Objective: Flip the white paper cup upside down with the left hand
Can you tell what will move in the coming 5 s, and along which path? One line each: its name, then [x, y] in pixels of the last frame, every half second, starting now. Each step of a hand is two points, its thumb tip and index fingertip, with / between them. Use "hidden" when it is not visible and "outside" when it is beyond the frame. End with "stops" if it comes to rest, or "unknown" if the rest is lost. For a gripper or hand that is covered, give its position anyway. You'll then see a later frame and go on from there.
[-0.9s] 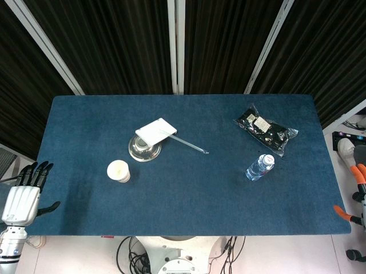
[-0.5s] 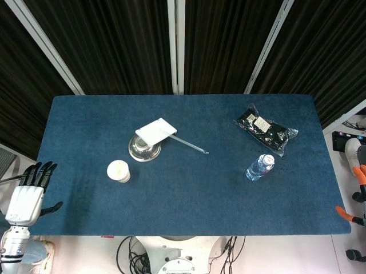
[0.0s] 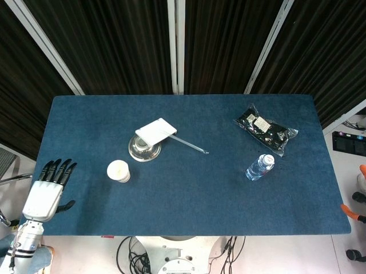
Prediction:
white paper cup: [118, 171] [118, 171] hidden [118, 171] hidden hidden [142, 178] [148, 180] stops
left robot hand: [75, 201]/[77, 163] [109, 196]/[124, 163] [121, 186]/[135, 160] [124, 182]/[137, 161] [124, 182]/[134, 163] [128, 184]/[137, 164] [139, 187]/[143, 166] [146, 189]/[147, 168] [144, 190]/[148, 165] [146, 190]/[153, 165] [150, 189]/[161, 171]
right robot hand: [341, 205]/[361, 166] [340, 204]/[359, 165] [339, 203]/[358, 163] [338, 202]/[357, 163] [338, 203]/[357, 163] [338, 204]/[356, 164] stops

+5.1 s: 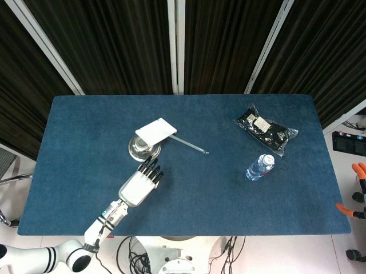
white paper cup: [147, 178] [146, 178] [146, 178] [146, 178] [158, 178] [140, 173] [133, 172] stops
left robot hand: [150, 188]/[163, 172] [153, 188]/[168, 175] [152, 187]/[165, 176] [153, 187]/[167, 175] [162, 186]/[168, 166] [146, 178]/[145, 160] [139, 175]/[135, 158] [139, 178]/[135, 159] [136, 180]/[131, 155] [105, 184]/[98, 152] [66, 188]/[58, 153]
right robot hand: [336, 204]/[353, 164] [335, 204]/[352, 164] [334, 205]/[351, 166] [335, 205]/[351, 166] [335, 205]/[350, 166] [332, 205]/[347, 166] [332, 206]/[346, 166] [332, 206]/[345, 166] [331, 205]/[345, 166] [331, 204]/[344, 165] [328, 204]/[340, 164]

